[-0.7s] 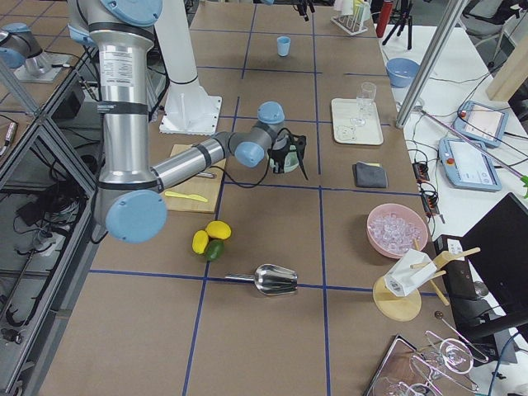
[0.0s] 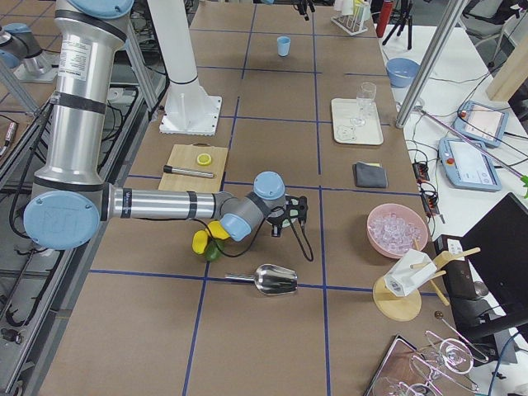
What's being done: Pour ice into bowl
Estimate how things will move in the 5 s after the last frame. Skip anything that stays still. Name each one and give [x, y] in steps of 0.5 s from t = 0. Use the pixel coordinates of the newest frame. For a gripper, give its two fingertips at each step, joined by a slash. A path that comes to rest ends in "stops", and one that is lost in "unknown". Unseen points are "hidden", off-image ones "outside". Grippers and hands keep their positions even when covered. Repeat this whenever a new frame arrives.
robot's left gripper: [312, 11]/[307, 19] [312, 11]/[307, 19] [312, 11]/[307, 19] [313, 11]/[307, 19] [319, 6]/[314, 15] outside outside outside outside outside outside
robot's right gripper: [280, 226]/[280, 227] [278, 221]/[278, 222] [276, 219]/[276, 220] [281, 208]/[280, 225] [292, 211]/[290, 237] [300, 233]/[302, 261] [305, 241]/[308, 271] [301, 246]/[302, 276] [301, 245]/[303, 275] [301, 242]/[304, 272] [296, 235]/[298, 264]

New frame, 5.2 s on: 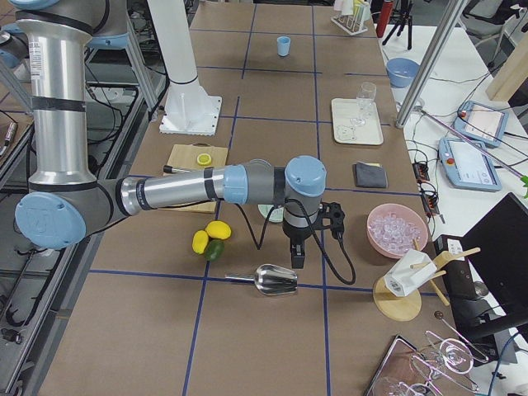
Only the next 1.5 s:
robot's right gripper: [294, 235]/[295, 264] [290, 239]/[292, 268] [287, 245]/[290, 273] [289, 244]/[293, 272]

